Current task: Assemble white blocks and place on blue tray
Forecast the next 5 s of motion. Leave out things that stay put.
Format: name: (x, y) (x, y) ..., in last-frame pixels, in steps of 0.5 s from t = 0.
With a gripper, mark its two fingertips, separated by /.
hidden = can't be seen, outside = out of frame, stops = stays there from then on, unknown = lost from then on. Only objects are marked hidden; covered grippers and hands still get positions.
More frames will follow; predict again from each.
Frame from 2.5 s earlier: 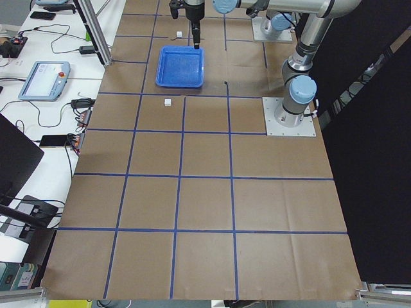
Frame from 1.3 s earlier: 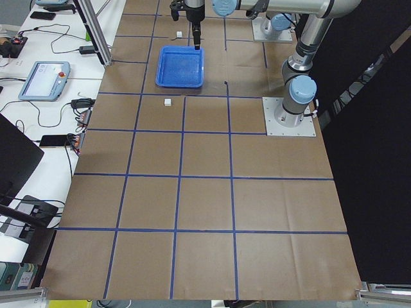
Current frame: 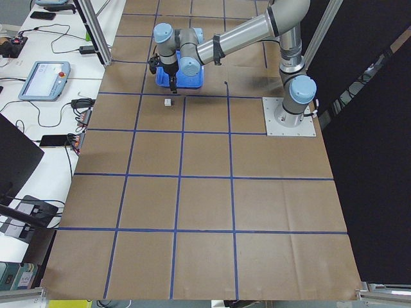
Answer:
white block: (168, 102) (168, 102) (168, 102) (168, 102) (168, 102) (172, 89) (177, 75) (183, 65) stops
white block: hidden (179, 34) (179, 34) (179, 34) (179, 34) hidden hidden hidden hidden (176, 19) (177, 19)
robot's left gripper: (175, 94)/(175, 81) (173, 103)/(173, 91) (171, 106)/(171, 95) (170, 109)/(170, 98) (170, 106)/(170, 101) (168, 100)/(168, 95) (174, 80)/(175, 76) (185, 69)/(187, 65) (185, 68)/(190, 65) (181, 67)/(187, 67) (182, 67)/(187, 67)
robot's right gripper: outside outside (183, 10)/(169, 10) (186, 25)/(173, 26) (188, 31)/(175, 32) (189, 33)/(176, 34) (187, 35)/(177, 36) (183, 35)/(178, 35) (180, 26)/(175, 26) (180, 20)/(175, 20) (181, 21)/(176, 21)

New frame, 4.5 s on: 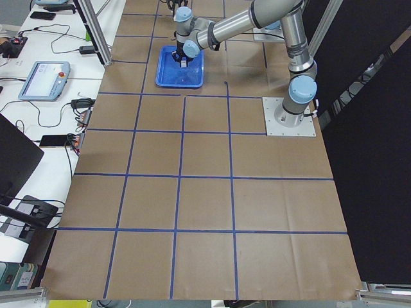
white block: (176, 19) (177, 19) (177, 20) (177, 20) (177, 22) (178, 24) (178, 26) (179, 45) (180, 61) (182, 64) (181, 64)
robot's left gripper: (181, 67)/(187, 67) (182, 67)/(187, 67) (180, 70)/(186, 70) (179, 71)/(189, 71) (174, 65)/(189, 65) (175, 55)/(192, 53) (182, 51)/(198, 45) (189, 51)/(201, 42) (195, 50)/(200, 39) (195, 46)/(195, 34) (196, 41)/(197, 29)
robot's right gripper: (180, 20)/(175, 20) (181, 21)/(176, 21) (181, 22)/(176, 21) (181, 22)/(176, 22) (181, 22)/(176, 22) (182, 27)/(176, 27) (182, 39)/(177, 39) (181, 55)/(175, 55) (184, 64)/(179, 64) stops

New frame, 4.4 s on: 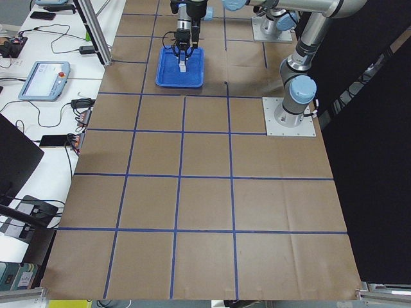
robot's left gripper: (195, 48)/(196, 36) (196, 41)/(196, 29) (198, 41)/(198, 28) stops

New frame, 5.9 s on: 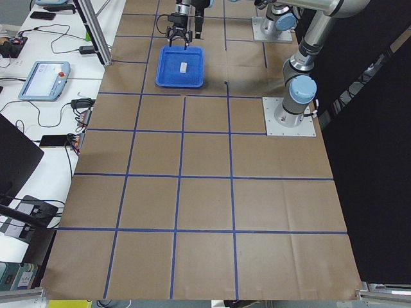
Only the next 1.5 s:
robot's right gripper: (185, 51)/(172, 48) (188, 35)/(177, 31) (192, 21)/(186, 15) (195, 2)/outside

